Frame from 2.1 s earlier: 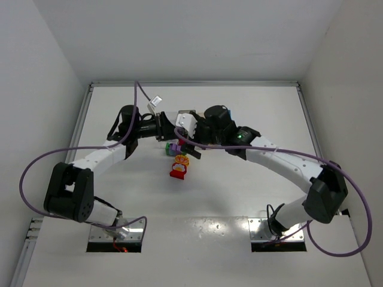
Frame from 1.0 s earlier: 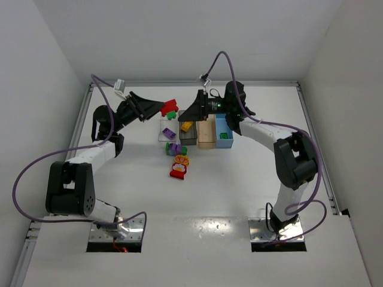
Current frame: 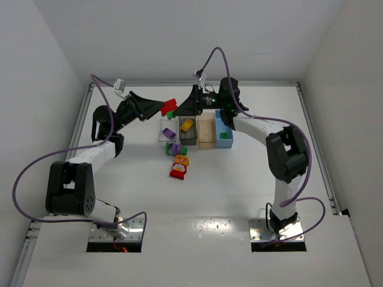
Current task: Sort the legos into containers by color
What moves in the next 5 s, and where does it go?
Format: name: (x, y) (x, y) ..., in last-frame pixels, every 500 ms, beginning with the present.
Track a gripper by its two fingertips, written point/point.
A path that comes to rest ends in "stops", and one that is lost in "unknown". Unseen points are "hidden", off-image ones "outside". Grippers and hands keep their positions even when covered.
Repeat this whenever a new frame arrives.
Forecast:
flat red lego brick: (168, 104) (168, 104) (168, 102) (155, 85) (156, 98) (162, 101) (169, 103) (176, 105) (180, 105) (181, 99) (188, 104)
curved red lego brick: (170, 108) (170, 108) (170, 107) (158, 90) (158, 103) (163, 106) (170, 108) (177, 109) (185, 116) (206, 149) (231, 173)
small green lego brick: (171, 114) (171, 114) (173, 116) (186, 132) (224, 126) (226, 135) (230, 136) (233, 136) stops
blue container: (224, 129) (224, 129) (224, 129) (224, 129) (224, 129) (226, 129) (229, 129) (232, 130) stops
robot's left gripper: (164, 104)/(164, 102) (163, 104)/(164, 101) (163, 102)/(164, 100) (148, 85)/(149, 82) (150, 98)/(153, 96) (160, 102)/(163, 101) (169, 102)/(170, 100) (176, 103)/(177, 102) (178, 105)/(178, 104) (181, 95)/(181, 94) (179, 97)/(182, 96)
robot's right gripper: (173, 113)/(174, 114) (171, 116)/(172, 116) (173, 119)/(173, 119) (186, 134)/(188, 132) (226, 126)/(230, 124) (220, 133)/(231, 126) (195, 117)/(199, 117) (182, 116)/(184, 116) (182, 110)/(182, 110) (184, 127)/(185, 125) (203, 135)/(209, 130)

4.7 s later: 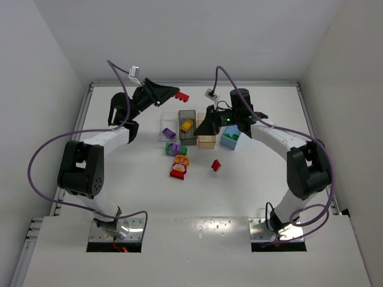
flat red lego brick: (181, 96) (197, 111) (206, 124) (206, 131) (205, 135) (205, 135) (205, 135) (204, 137) (202, 140) stops
curved red lego brick: (216, 165) (241, 178) (243, 179) (243, 179) (243, 179) (222, 150) (202, 124) (204, 132) stops
robot's left gripper: (178, 89)/(179, 88) (194, 102)/(199, 103) (205, 120)/(210, 121) (202, 115)/(215, 119) (178, 93)/(192, 94) (162, 111)/(176, 110) (156, 114)/(169, 116) (161, 142)/(166, 154) (174, 164)/(180, 175) (177, 165)/(191, 171) (175, 161)/(191, 167)
robot's right gripper: (194, 133)/(194, 133) (212, 133)/(222, 125) (232, 161)/(240, 150) (237, 176)/(242, 163) (241, 185)/(243, 177) (222, 152)/(224, 147) (200, 131)/(203, 128) (199, 137)/(208, 129) (205, 132)/(217, 122) (222, 136)/(235, 128) (227, 137)/(241, 130)

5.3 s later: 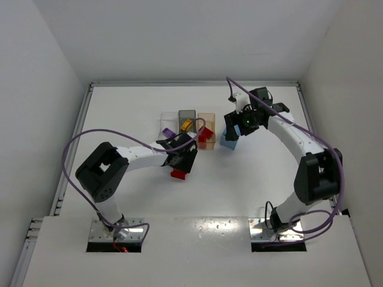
orange patterned lego piece: hidden (192, 160) (197, 155) (202, 153) (202, 142) (196, 123) (188, 131) stops
rounded red lego with flower print: (180, 168) (187, 168) (191, 164) (196, 162) hidden (171, 155) (156, 141) (147, 133) (140, 131) (136, 130) (135, 129)
long red lego brick: (178, 175) (183, 176) (188, 172) (192, 170) (186, 169) (169, 161) (156, 147) (150, 139) (144, 136) (140, 134) (140, 133)
robot's left gripper: (176, 165)/(188, 169) (184, 161)/(194, 170) (190, 156)/(199, 166) (194, 154)/(203, 164) (193, 155)/(202, 166) (164, 145)/(176, 150) (152, 134)/(165, 134) (140, 130)/(151, 124) (130, 131)/(141, 122) stops
robot's right gripper: (227, 139)/(240, 132) (218, 146)/(227, 142) (207, 147)/(211, 148) (199, 154)/(204, 155) (201, 147)/(203, 147) (190, 119)/(193, 119) (181, 131)/(191, 127) (173, 124)/(184, 120) (151, 132)/(162, 131) (141, 129)/(151, 127) (140, 132)/(147, 131)

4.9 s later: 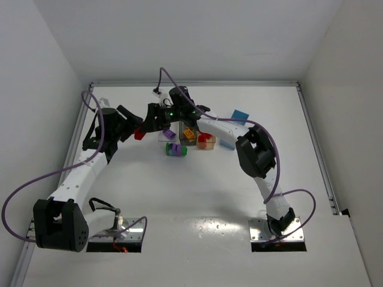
rounded red lego with flower print: (135, 129) (135, 129) (127, 117) (158, 104) (184, 109) (199, 117) (207, 125) stops
long red lego brick: (140, 133) (141, 133) (162, 143) (200, 138) (211, 139) (212, 141) (212, 141) (212, 141) hidden hidden hidden
robot's left gripper: (132, 128)/(141, 119) (131, 129)/(140, 120) (120, 119)/(129, 109) (155, 99)/(166, 95) (180, 107)/(191, 105) (201, 112)/(212, 112) (203, 115)/(216, 115) (184, 88)/(198, 89) (132, 111)/(145, 109) (128, 109)/(143, 109) (130, 113)/(143, 112)
robot's right gripper: (140, 132)/(148, 130) (141, 132)/(145, 131) (164, 142)/(168, 139) (207, 130)/(212, 128) (202, 140)/(215, 133) (214, 121)/(231, 112) (222, 126)/(239, 118) (214, 137)/(225, 127) (186, 167)/(187, 159) (183, 160)/(185, 152) (187, 160)/(188, 151)

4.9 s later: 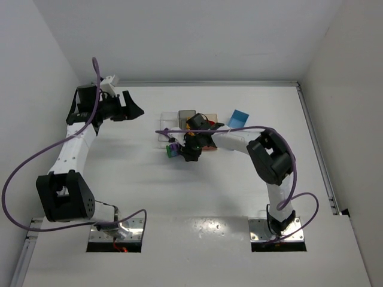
green and purple printed lego stack: (172, 151) (168, 154) (153, 160) (147, 160) (147, 161) (147, 161) (147, 161) (148, 160) (160, 147) (168, 144) (171, 146)
purple lego brick: (179, 149) (175, 151) (161, 157) (155, 161) (154, 161) (154, 161) (154, 161) (156, 160) (166, 143) (174, 137) (177, 138)
small green lego brick: hidden hidden hidden (160, 161) (160, 161) (160, 161) (160, 161) (161, 159) (171, 141) (179, 133) (182, 133)
robot's left gripper: (129, 112)/(143, 111) (131, 113)/(144, 112) (132, 116)/(145, 115) (135, 149)/(142, 159) (143, 157)/(142, 170) (151, 151)/(150, 163) (153, 153)/(152, 165) (152, 159)/(151, 165) (163, 140)/(164, 146) (173, 138)/(173, 143) (176, 138)/(176, 143)
robot's right gripper: (186, 160)/(188, 152) (184, 156)/(186, 146) (169, 165)/(169, 153) (173, 171)/(173, 159) (192, 152)/(196, 139) (196, 152)/(200, 140) (197, 151)/(202, 139) (199, 150)/(203, 138) (188, 150)/(195, 137) (183, 139)/(187, 129) (181, 143)/(183, 133)

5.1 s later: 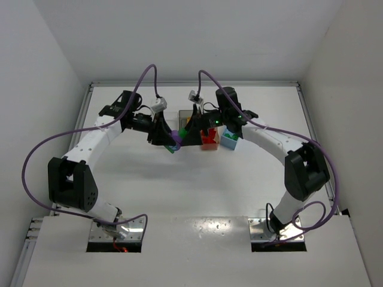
green and purple printed lego stack: (172, 146) (172, 146) (166, 161) (163, 166) stops
purple lego brick: (178, 138) (179, 138) (199, 140) (206, 142) (206, 142) (199, 141) (192, 145) (190, 147) (190, 147) (175, 134) (171, 131)
small green lego brick: (183, 133) (184, 133) (203, 136) (211, 139) (210, 138) (203, 137) (197, 141) (195, 141) (201, 133) (214, 126) (224, 125)
robot's left gripper: (176, 139)/(176, 144) (177, 139)/(177, 144) (169, 155)/(171, 160) (164, 158)/(169, 164) (172, 148)/(179, 157) (187, 137)/(189, 146) (190, 137)/(190, 145) (191, 140)/(191, 143) (190, 142)/(190, 145) (173, 126)/(178, 130) (163, 126)/(170, 129)
robot's right gripper: (181, 143)/(182, 133) (181, 134)/(181, 131) (200, 137)/(202, 133) (210, 140)/(212, 136) (209, 141)/(211, 137) (201, 137)/(202, 135) (194, 141)/(195, 138) (192, 142)/(192, 140) (199, 132)/(200, 130) (211, 125)/(213, 122) (223, 122)/(227, 120)

